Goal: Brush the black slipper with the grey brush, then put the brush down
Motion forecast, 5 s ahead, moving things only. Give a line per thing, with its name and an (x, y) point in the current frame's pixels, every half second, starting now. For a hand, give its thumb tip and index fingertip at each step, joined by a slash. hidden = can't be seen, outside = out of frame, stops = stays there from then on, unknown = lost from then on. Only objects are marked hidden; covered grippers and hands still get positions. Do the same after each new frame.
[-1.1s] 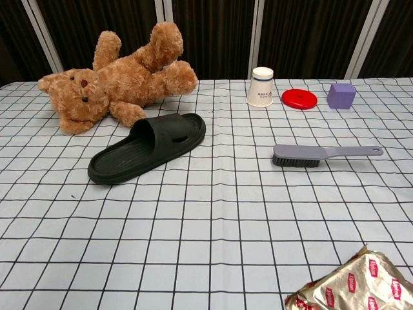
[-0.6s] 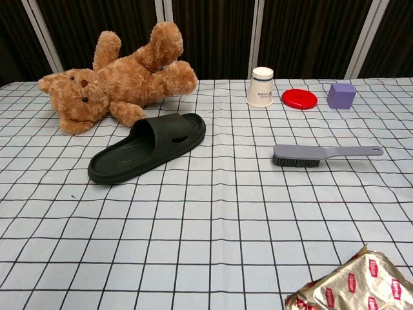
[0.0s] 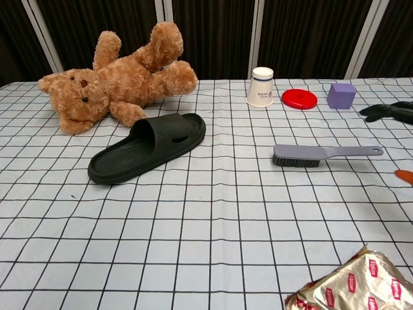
grey brush: (324, 155) (324, 155) (324, 155) (326, 155) (328, 154) (330, 153) (317, 144) (276, 127) (221, 127) (177, 126) (178, 131)
left robot hand: outside outside outside outside outside outside (5, 189)/(30, 125) (79, 211)/(128, 154) (79, 218)/(126, 164) (78, 222)/(125, 167) (75, 222)/(122, 167)
right robot hand: (395, 172)/(365, 120) (314, 167)/(290, 133) (292, 160)/(268, 136) (293, 160)/(277, 144) (294, 158)/(280, 143) (294, 158)/(281, 141) (281, 149)/(267, 132) (239, 131)/(224, 113) (183, 127)/(170, 109) (138, 122)/(129, 104) (143, 125)/(137, 108)

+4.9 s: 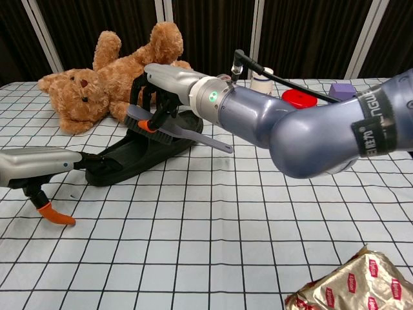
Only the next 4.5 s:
grey brush: (174, 129) (196, 138) (204, 132) (191, 130) (199, 129) (222, 121) (239, 105) (326, 152) (325, 178) (322, 177)
black slipper: (145, 148) (141, 148) (141, 145) (142, 144) (141, 144) (138, 146) stops
left robot hand: (75, 222)/(123, 168) (72, 220)/(119, 165) (76, 219)/(120, 164) (78, 218)/(122, 163) (77, 219)/(120, 164) (68, 213)/(114, 153) (55, 195)/(103, 119) (0, 184)/(14, 117) (0, 203)/(28, 141) (0, 194)/(10, 131)
right robot hand: (138, 123)/(132, 106) (163, 133)/(157, 117) (171, 129)/(164, 113) (157, 126)/(152, 109) (165, 125)/(161, 108) (189, 117)/(183, 100) (205, 102)/(197, 81) (287, 154)/(275, 133) (288, 186)/(268, 159) (313, 180)/(283, 130)

